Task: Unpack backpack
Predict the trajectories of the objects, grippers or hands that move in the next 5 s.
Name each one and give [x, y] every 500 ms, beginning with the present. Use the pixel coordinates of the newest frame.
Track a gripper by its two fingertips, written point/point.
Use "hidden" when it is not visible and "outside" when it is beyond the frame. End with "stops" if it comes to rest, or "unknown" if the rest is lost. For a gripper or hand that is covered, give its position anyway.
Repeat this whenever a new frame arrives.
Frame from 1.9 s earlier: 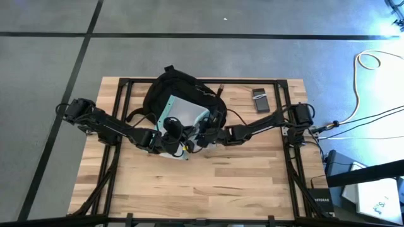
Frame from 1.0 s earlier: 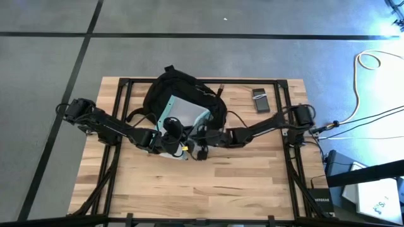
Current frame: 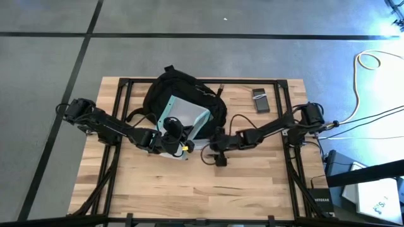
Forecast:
flat white box: [199, 144] [200, 144] [201, 144] [202, 149] [203, 152] [203, 153] [203, 155] [204, 158] [207, 154] [218, 152] [221, 152]
robot's right gripper: [208, 154]/[208, 142] [207, 149]/[208, 137] [207, 152]/[208, 140] [209, 160]/[209, 148] [208, 159]/[209, 148] [209, 158]/[210, 149] [212, 161]/[213, 151] [216, 165]/[216, 155] [220, 161]/[220, 151] [226, 152]/[226, 141] [225, 152]/[225, 142]

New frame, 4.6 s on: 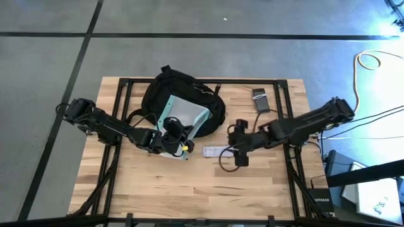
flat white box: [221, 152] [221, 152] [220, 152] [219, 153] [220, 154] [220, 154] [220, 154] [218, 152] [217, 151] [215, 143] [217, 129]
robot's right gripper: [227, 150]/[227, 139] [223, 151]/[224, 144] [220, 151]/[220, 151] [218, 153]/[218, 153] [219, 155]/[219, 151] [218, 160]/[219, 145] [219, 160]/[219, 148] [219, 159]/[219, 150] [219, 158]/[219, 148] [212, 153]/[211, 142] [217, 132]/[217, 122]

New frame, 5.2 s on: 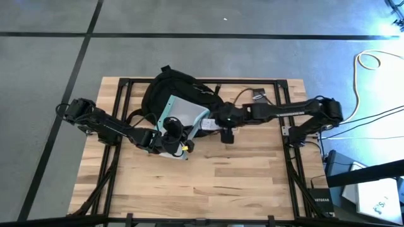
flat white box: [219, 124] [203, 123] [189, 123] [184, 127] [183, 129] [185, 130] [184, 130] [179, 127] [176, 124] stops
robot's right gripper: [217, 130]/[217, 120] [202, 127]/[203, 118] [188, 129]/[189, 120] [184, 136]/[184, 125] [196, 137]/[194, 123] [206, 136]/[204, 125] [201, 132]/[201, 124] [196, 125]/[196, 120] [192, 121]/[192, 120] [191, 121]/[191, 114] [201, 125]/[200, 117]

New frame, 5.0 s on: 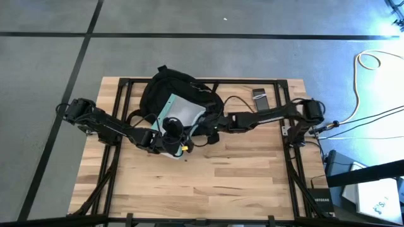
robot's right gripper: [201, 125]/[200, 117] [196, 159]/[197, 151] [184, 161]/[185, 153] [183, 159]/[183, 156] [183, 157]/[183, 157] [182, 161]/[183, 154] [180, 162]/[180, 155] [183, 159]/[183, 159] [189, 149]/[189, 149] [194, 141]/[194, 141] [193, 142]/[193, 142]

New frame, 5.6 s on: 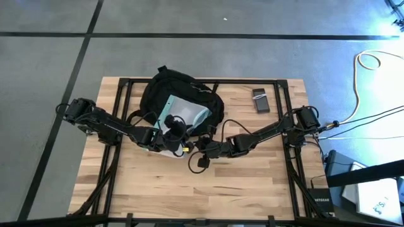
robot's left gripper: [193, 126]/[194, 128] [193, 126]/[201, 139] [184, 152]/[189, 165] [179, 156]/[184, 168] [186, 157]/[190, 164] [184, 156]/[188, 162] [184, 154]/[185, 156] [184, 155]/[184, 155] [183, 154]/[183, 154] [181, 157]/[181, 157] [179, 158]/[179, 158]
robot's right gripper: [193, 143]/[193, 143] [192, 143]/[192, 143] [186, 143]/[186, 143] [182, 144]/[182, 144] [182, 144]/[182, 144] [183, 144]/[183, 144] [183, 145]/[183, 145] [183, 146]/[183, 146] [187, 143]/[187, 143] [193, 132]/[193, 132] [200, 128]/[200, 128]

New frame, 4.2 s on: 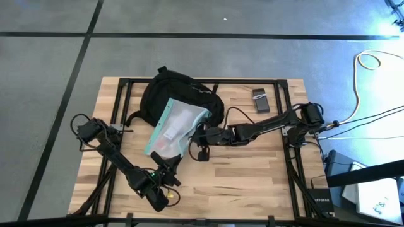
translucent pouch with teal trim: [177, 129] [179, 130] [181, 131] [184, 132] [184, 131] [185, 131] [186, 131] [186, 131] [186, 131] [190, 131] [211, 136]
flat white box: [177, 125] [179, 125] [181, 125] [184, 124] [184, 123] [185, 122] [187, 122] [186, 122] [186, 121] [189, 122] [208, 129]
robot's left gripper: [182, 156]/[182, 156] [180, 157]/[180, 157] [179, 158]/[179, 158] [179, 158]/[179, 158] [179, 158]/[179, 158] [179, 158]/[179, 158] [180, 157]/[180, 157] [180, 155]/[181, 157] [180, 156]/[181, 157] [181, 157]/[182, 158] [183, 159]/[186, 164]
robot's right gripper: [188, 138]/[188, 138] [195, 130]/[195, 130] [205, 124]/[205, 124] [220, 114]/[220, 114] [226, 107]/[226, 107] [230, 102]/[230, 102] [225, 108]/[227, 105] [213, 138]/[212, 125] [201, 137]/[201, 128] [198, 130]/[198, 129] [217, 118]/[217, 118]

